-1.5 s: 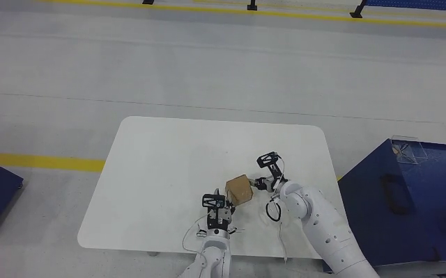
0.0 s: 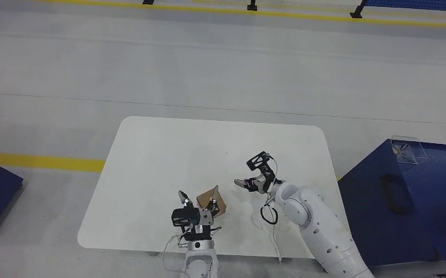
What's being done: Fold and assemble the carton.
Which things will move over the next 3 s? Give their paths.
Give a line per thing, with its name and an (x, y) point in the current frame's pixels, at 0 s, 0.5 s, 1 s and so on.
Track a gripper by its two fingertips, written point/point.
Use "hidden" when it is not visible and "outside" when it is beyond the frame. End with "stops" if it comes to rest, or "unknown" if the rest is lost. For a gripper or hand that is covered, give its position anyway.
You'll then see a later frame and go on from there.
robot's left gripper: (182, 189)/(219, 186) (211, 188)/(211, 188) (208, 188)/(209, 188) (208, 185)/(208, 185) (207, 181)/(208, 181) (187, 185)/(221, 182) (181, 189)/(227, 184)

